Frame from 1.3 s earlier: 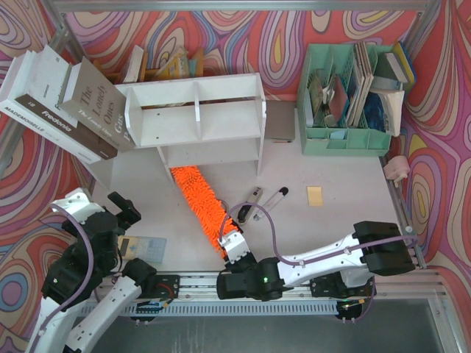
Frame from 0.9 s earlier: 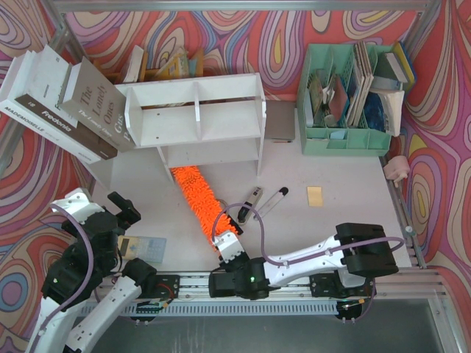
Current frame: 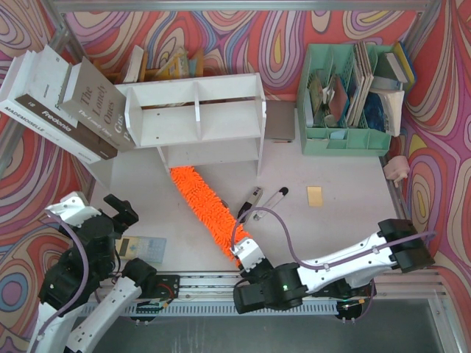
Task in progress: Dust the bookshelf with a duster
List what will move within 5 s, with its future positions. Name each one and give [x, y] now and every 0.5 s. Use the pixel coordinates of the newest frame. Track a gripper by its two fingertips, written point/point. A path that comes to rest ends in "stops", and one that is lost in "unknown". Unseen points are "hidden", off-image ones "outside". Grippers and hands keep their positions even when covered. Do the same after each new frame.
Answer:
orange fluffy duster: [211, 213] [207, 215] [203, 217] [200, 220] [187, 218] [157, 210] [149, 207] [146, 206] [151, 204] [157, 202] [145, 209]
robot's right gripper: [253, 275]/[259, 270] [268, 290]/[273, 284] [254, 276]/[259, 270] [255, 277]/[259, 272] [236, 272]/[241, 267] [208, 269]/[213, 263] [202, 256]/[208, 251] [193, 263]/[198, 258] [204, 255]/[210, 251] [195, 261]/[200, 256] [189, 268]/[194, 263]

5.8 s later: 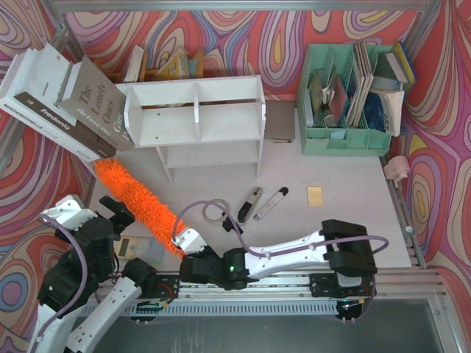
orange fluffy duster: [148, 210] [147, 211] [143, 207] [141, 204] [142, 204] [141, 201] [139, 195] [141, 194] [145, 197] [147, 204] [139, 191]
robot's right gripper: [197, 265]/[202, 260] [192, 266]/[197, 261] [191, 262]/[196, 256] [189, 260]/[195, 254] [192, 259]/[197, 254] [188, 256]/[193, 251] [193, 257]/[198, 252] [187, 248]/[192, 243] [192, 250]/[197, 245] [186, 249]/[191, 245] [187, 247]/[192, 242]

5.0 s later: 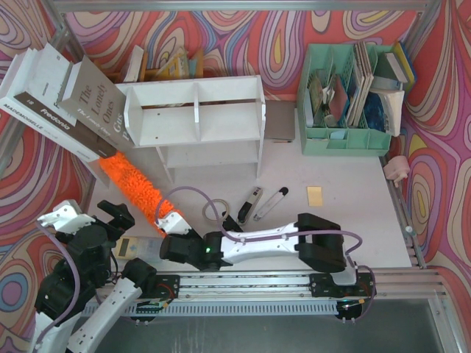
orange fluffy duster: [139, 191] [137, 184] [137, 182] [138, 188] [153, 187] [159, 192] [162, 193] [163, 195] stops
robot's right gripper: [187, 248]/[192, 243] [182, 243]/[187, 238] [184, 247]/[190, 242] [182, 244]/[188, 240] [188, 252]/[194, 248] [176, 259]/[184, 256] [180, 263]/[187, 261] [186, 267]/[193, 264] stops

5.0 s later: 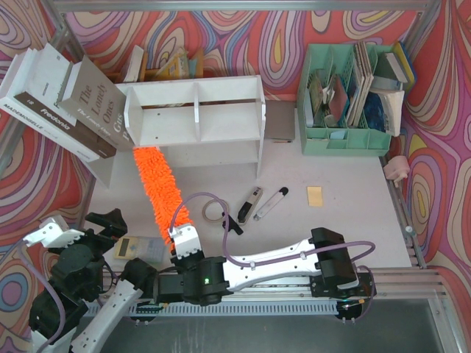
robot's right gripper: [185, 263]/[192, 260] [191, 267]/[198, 264] [186, 266]/[193, 263] [189, 264]/[196, 262] [186, 266]/[193, 262] [193, 262]/[199, 259] [190, 266]/[197, 263] [189, 263]/[196, 260] [191, 266]/[198, 263] [192, 263]/[198, 260] [208, 268]/[214, 264]

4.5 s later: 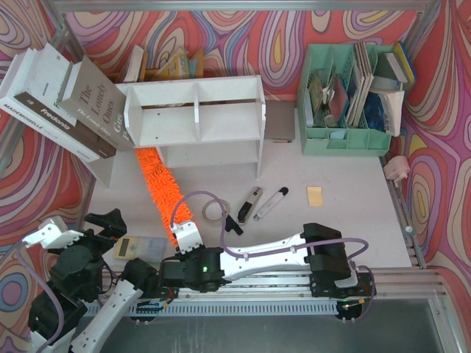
orange fluffy duster: [166, 195] [166, 203] [157, 211] [131, 211] [112, 185] [110, 158] [119, 153] [137, 165] [138, 163] [137, 164] [141, 169]
robot's left gripper: [95, 226]/[117, 210] [94, 226]/[116, 209] [91, 228]/[112, 210] [89, 229]/[110, 210] stops
robot's right gripper: [192, 264]/[199, 260] [209, 268]/[215, 264] [216, 258]/[221, 251] [213, 248]/[215, 241] [209, 222]/[211, 214] [205, 196]/[209, 189] [214, 202]/[218, 195] [223, 214]/[227, 208] [222, 213]/[226, 206] [225, 219]/[229, 212] [219, 217]/[223, 210]

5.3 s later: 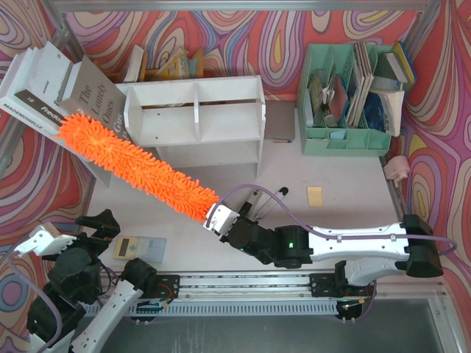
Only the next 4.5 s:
orange fluffy duster: [145, 172] [161, 175] [159, 174] [147, 187] [141, 190] [126, 203] [126, 209] [148, 211] [166, 215] [175, 217]
robot's left gripper: [87, 229]/[108, 210] [85, 229]/[104, 210] [112, 196]/[127, 186] [137, 177]/[151, 174] [145, 175]/[149, 174] [128, 188]/[129, 186] [118, 199]/[119, 196] [147, 197]/[148, 194] [160, 205]/[161, 201] [167, 208]/[168, 205]
robot's right gripper: [226, 224]/[230, 217] [241, 230]/[245, 224] [244, 228]/[248, 220] [238, 236]/[241, 228] [236, 238]/[239, 230] [235, 237]/[241, 223] [239, 229]/[258, 200] [247, 217]/[271, 194] stops

